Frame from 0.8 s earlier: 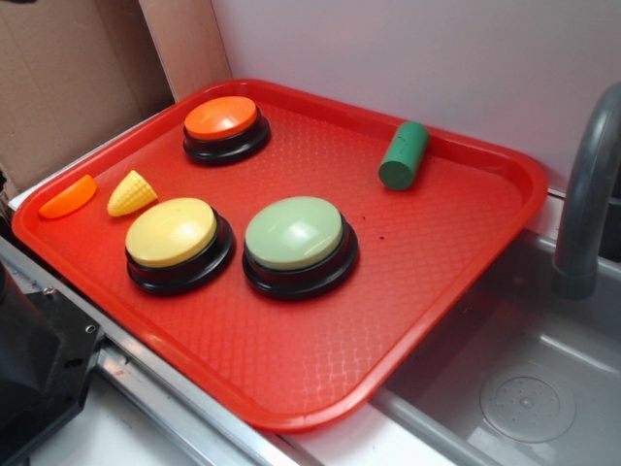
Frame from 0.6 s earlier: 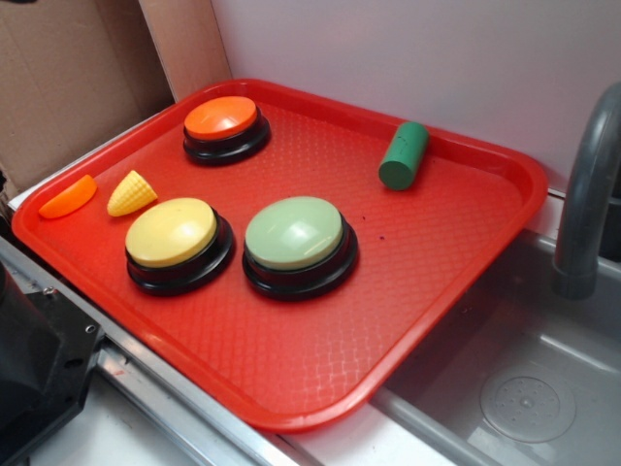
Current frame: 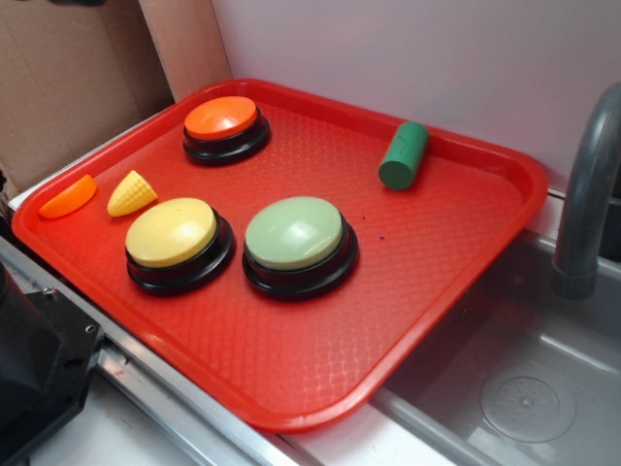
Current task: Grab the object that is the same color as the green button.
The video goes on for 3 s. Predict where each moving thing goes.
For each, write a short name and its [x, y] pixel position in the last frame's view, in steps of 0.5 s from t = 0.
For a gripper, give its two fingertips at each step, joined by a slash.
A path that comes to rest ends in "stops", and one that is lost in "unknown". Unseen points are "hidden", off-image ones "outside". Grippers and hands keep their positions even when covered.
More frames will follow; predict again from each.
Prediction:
green cylinder: [404, 155] [404, 155] [404, 155] [403, 155] [397, 153] [374, 141] [306, 85]
robot's right gripper: [52, 6]/[109, 10] [186, 39]/[267, 36] [306, 105]/[386, 105] [349, 138]/[423, 144] [357, 167]/[426, 172] [358, 174]/[409, 181] [293, 111]/[339, 119]

